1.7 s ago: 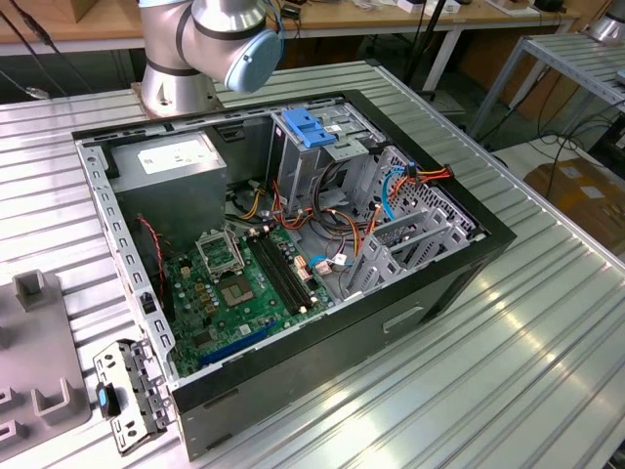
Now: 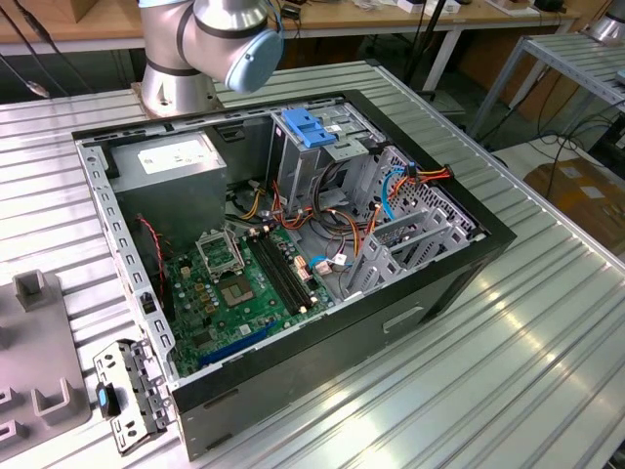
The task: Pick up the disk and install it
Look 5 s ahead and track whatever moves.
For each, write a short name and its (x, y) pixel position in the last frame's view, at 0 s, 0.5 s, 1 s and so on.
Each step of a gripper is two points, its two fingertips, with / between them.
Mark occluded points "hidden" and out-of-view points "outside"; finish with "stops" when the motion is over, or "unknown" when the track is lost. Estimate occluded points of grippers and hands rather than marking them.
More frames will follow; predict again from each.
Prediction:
hard disk in blue caddy: hidden hidden hidden hidden hidden hidden (3, 117) (6, 104) (12, 92) (22, 84) (33, 79)

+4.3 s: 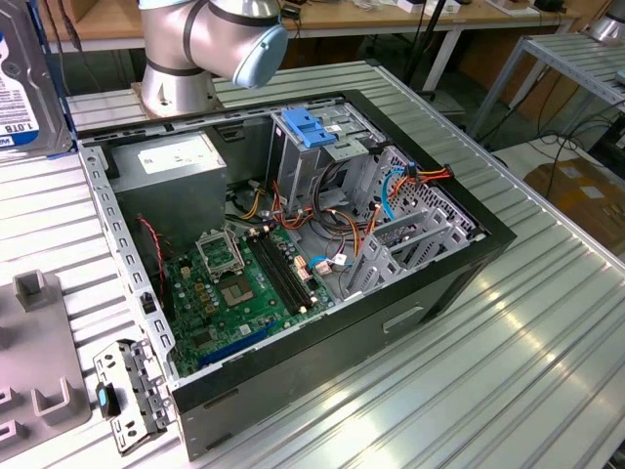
hard disk in blue caddy: (18, 86) (29, 81) (43, 78) (59, 75) (72, 77) (86, 79) (99, 81) (118, 81) (144, 79) (168, 77) (191, 74)
gripper: outside outside outside outside (4, 22)/(7, 39) (27, 22)/(31, 38) (40, 35)/(45, 52) (65, 39)/(71, 56) (93, 39)/(100, 55) (123, 38)/(132, 54) (148, 37)/(158, 53)

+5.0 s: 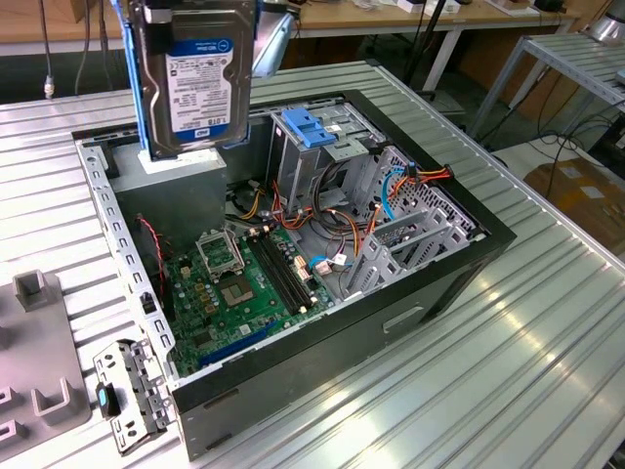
hard disk in blue caddy: (191, 74) (207, 73) (223, 71) (225, 73) (227, 75) (229, 79) (232, 82) (235, 86) (237, 88) (239, 91) (247, 100)
gripper: (148, 37)/(158, 53) (176, 36)/(187, 51) (182, 36)/(192, 50) (182, 36)/(192, 50) (184, 39)/(195, 54) (187, 42)/(198, 57) (190, 46)/(201, 62) (193, 50)/(204, 65) (193, 50)/(205, 66) (197, 55)/(209, 71) (203, 63)/(215, 80)

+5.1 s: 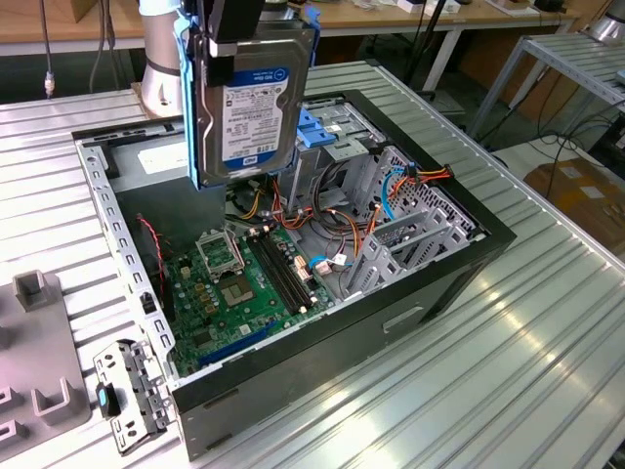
hard disk in blue caddy: (248, 102) (254, 109) (258, 115) (263, 119) (272, 119) (281, 119) (290, 118) (307, 116) (323, 120) (338, 129) (351, 136)
gripper: (204, 64)/(217, 82) (213, 75)/(226, 93) (218, 83)/(232, 101) (219, 84)/(233, 102) (222, 87)/(236, 106) (236, 86)/(250, 105) (253, 84)/(268, 102) (273, 81)/(288, 99) (283, 85)/(300, 103) (300, 95)/(317, 113) (328, 97)/(346, 114)

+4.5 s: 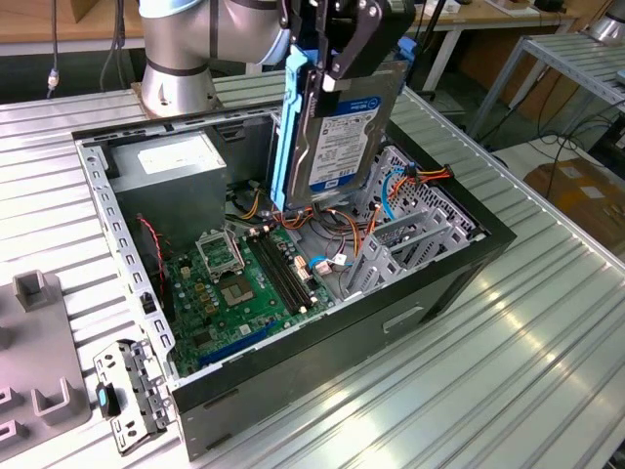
hard disk in blue caddy: (338, 129) (351, 136) (364, 143) (377, 149) (390, 156) (404, 156) (418, 156) (426, 161) (430, 166) (430, 172) (429, 175)
gripper: (300, 95)/(317, 113) (328, 97)/(346, 114) (347, 103)/(364, 120) (356, 113)/(375, 131) (366, 124)/(384, 142) (385, 126)/(404, 144) (401, 127)/(420, 145) (414, 129)/(433, 146) (421, 138)/(440, 155) (420, 143)/(438, 160) (419, 148)/(436, 164)

